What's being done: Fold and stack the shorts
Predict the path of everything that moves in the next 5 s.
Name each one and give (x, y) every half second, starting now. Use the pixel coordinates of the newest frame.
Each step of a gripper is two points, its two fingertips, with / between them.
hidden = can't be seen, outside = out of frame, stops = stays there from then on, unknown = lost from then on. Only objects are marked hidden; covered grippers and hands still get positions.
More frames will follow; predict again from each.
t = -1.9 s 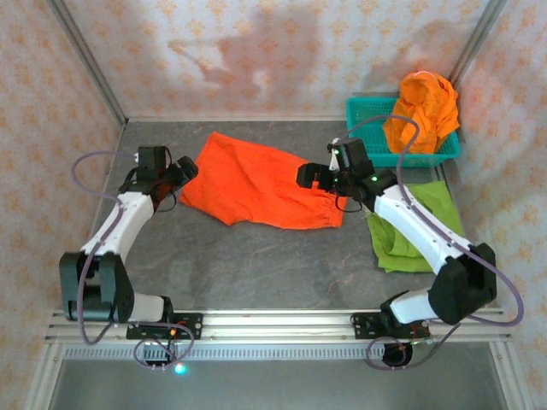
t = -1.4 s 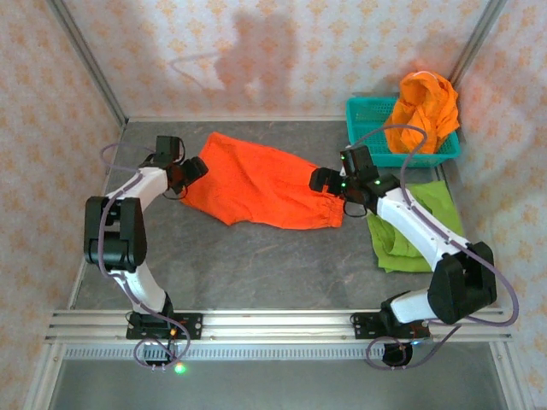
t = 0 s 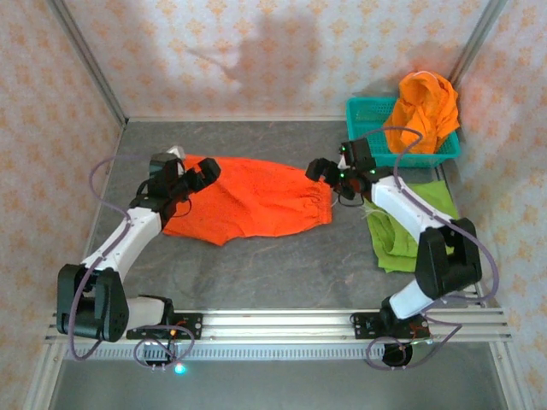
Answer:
red-orange shorts: (240, 198) (240, 198) (238, 200) (235, 202) (235, 202) (235, 202) (236, 202) (236, 203) (235, 203) (243, 205) (252, 208)
robot's left gripper: (192, 180)/(214, 166) (199, 217)/(222, 203) (195, 221)/(217, 207) (193, 225)/(216, 211) (193, 225)/(216, 211) (193, 224)/(216, 210) (193, 224)/(216, 210) (193, 224)/(216, 211) (193, 224)/(216, 211) (187, 216)/(210, 202) (184, 214)/(208, 200)
robot's right gripper: (311, 174)/(335, 186) (295, 160)/(317, 175) (295, 167)/(316, 181) (294, 163)/(314, 178) (275, 176)/(295, 190) (279, 195)/(299, 209) (311, 185)/(338, 189) (312, 201)/(329, 204) (313, 204)/(318, 205) (319, 201)/(321, 201) (333, 199)/(336, 199)

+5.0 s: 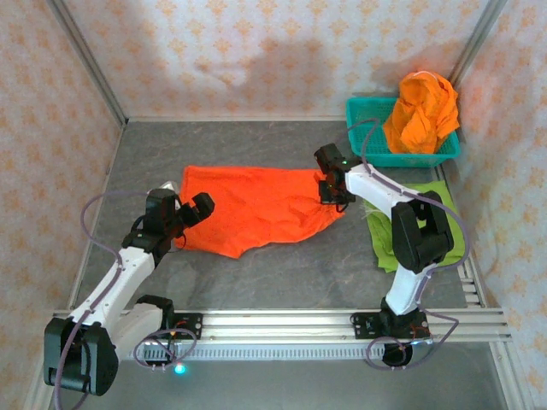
red-orange shorts: (252, 208) (268, 209) (291, 202) (294, 201) (295, 200) (299, 203) (304, 210) (300, 216) (297, 221) stops
robot's left gripper: (184, 214)/(208, 200) (186, 215)/(209, 201) (186, 216)/(209, 202) (205, 200)/(214, 195) (243, 190)/(243, 190) (249, 210)/(249, 210) (261, 219)/(261, 219) (269, 219)/(269, 219) (270, 219)/(270, 219) (234, 205)/(255, 199) (255, 187)/(273, 185)
robot's right gripper: (333, 199)/(336, 199) (348, 181)/(351, 181) (359, 166)/(362, 165) (360, 159)/(363, 158) (358, 158)/(361, 157) (362, 157)/(365, 156) (360, 158)/(363, 156) (325, 172)/(328, 171) (297, 191)/(300, 190) (275, 173)/(308, 172) (301, 195)/(329, 203)

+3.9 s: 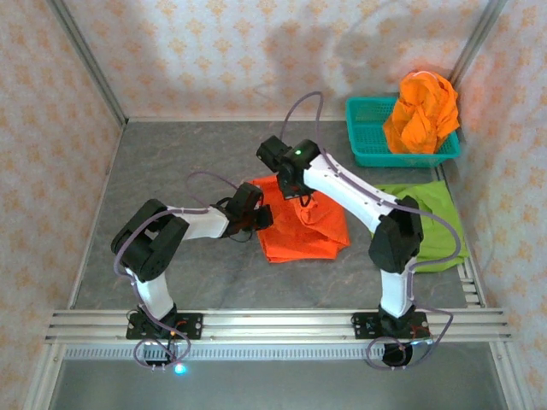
red-orange shorts: (297, 221) (296, 220) (295, 218) (294, 216) (294, 216) (294, 214) (293, 214) (293, 214) (293, 213) (290, 212) (289, 218)
robot's left gripper: (270, 219)/(270, 219) (240, 210)/(259, 205) (251, 189)/(270, 185) (252, 192)/(267, 190) (261, 195)/(270, 193) (264, 187)/(265, 187) (254, 187)/(263, 187) (260, 188)/(270, 188) (265, 186)/(265, 186) (250, 182)/(250, 182) (239, 199)/(245, 199)
robot's right gripper: (301, 188)/(304, 188) (268, 181)/(300, 179) (300, 190)/(329, 198) (306, 202)/(332, 213) (306, 216)/(331, 228) (305, 219)/(330, 231) stops

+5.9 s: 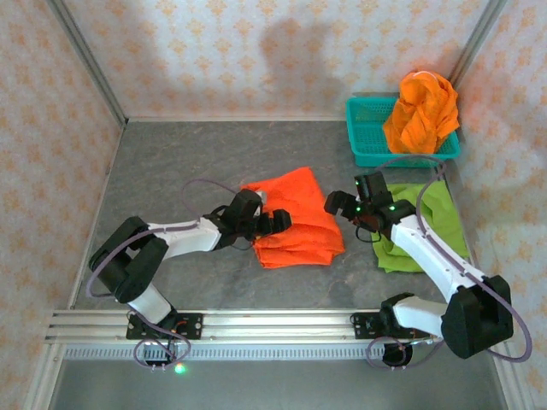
red-orange shorts: (292, 220) (291, 220) (290, 220) (291, 221) (317, 216) (360, 211) (388, 211) (399, 208) (404, 211) (409, 215) (414, 218)
robot's left gripper: (268, 229)/(289, 222) (267, 228)/(288, 223) (266, 228)/(287, 224) (254, 216)/(278, 215) (224, 204)/(253, 204) stops
robot's right gripper: (331, 205)/(359, 216) (323, 207)/(351, 214) (309, 205)/(329, 207) (315, 211)/(315, 210) (339, 198)/(340, 198) (377, 191)/(378, 191) (398, 182)/(398, 182) (407, 176)/(407, 176) (429, 181)/(430, 181) (437, 185)/(438, 184) (430, 172)/(465, 179)

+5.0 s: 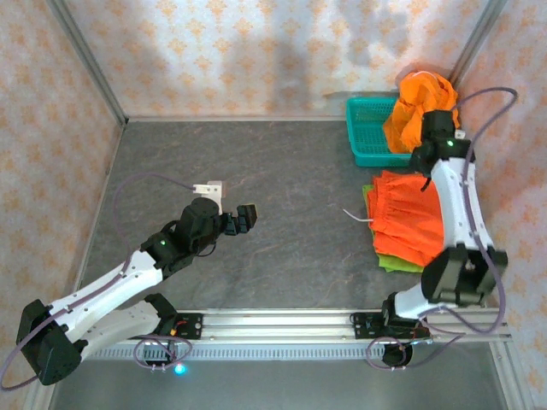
light orange shorts: (421, 115) (421, 115) (419, 115) (413, 113) (408, 111) (384, 113) (325, 121) (286, 135) (279, 157) (272, 179) (272, 179)
robot's left gripper: (222, 205)/(251, 206) (218, 204)/(249, 204) (214, 205)/(244, 205) (214, 207)/(245, 207) (212, 206)/(242, 206) (211, 206)/(242, 205) (212, 207)/(242, 205) (212, 207)/(242, 205) (220, 213)/(249, 210) (220, 234)/(242, 234) (225, 230)/(233, 231)
robot's right gripper: (425, 168)/(460, 178) (395, 130)/(423, 146) (399, 119)/(424, 132) (410, 136)/(415, 138) (414, 113)/(414, 113) (397, 89)/(397, 89) (339, 57)/(339, 57) (315, 146)/(340, 148) (327, 185)/(353, 189) (334, 195)/(359, 199) (334, 207)/(357, 212)

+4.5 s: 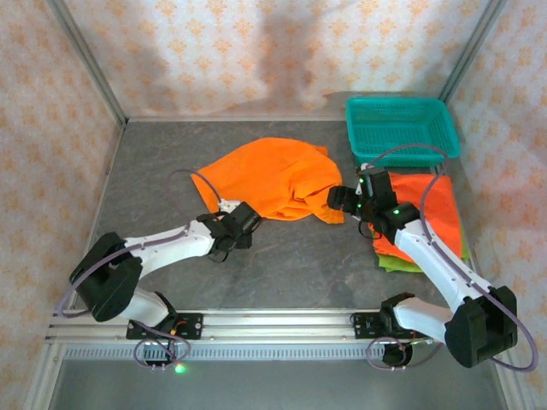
light orange shorts: (272, 179) (272, 179) (271, 179) (270, 178) (261, 178) (251, 178) (251, 184) (275, 215) stops
robot's left gripper: (220, 234)/(242, 234) (225, 230)/(234, 231) (228, 217)/(228, 217) (228, 214)/(228, 214) (221, 203)/(221, 203) (164, 128)/(164, 128) (154, 107)/(158, 106) (204, 174)/(237, 173) (251, 255)/(269, 266) (262, 279)/(273, 291) (267, 282)/(267, 282)
robot's right gripper: (334, 195)/(359, 199) (334, 207)/(357, 211) (330, 220)/(351, 224) (330, 216)/(342, 218) (334, 210)/(335, 210) (348, 148)/(348, 148) (353, 151)/(353, 151) (350, 188)/(350, 188) stops

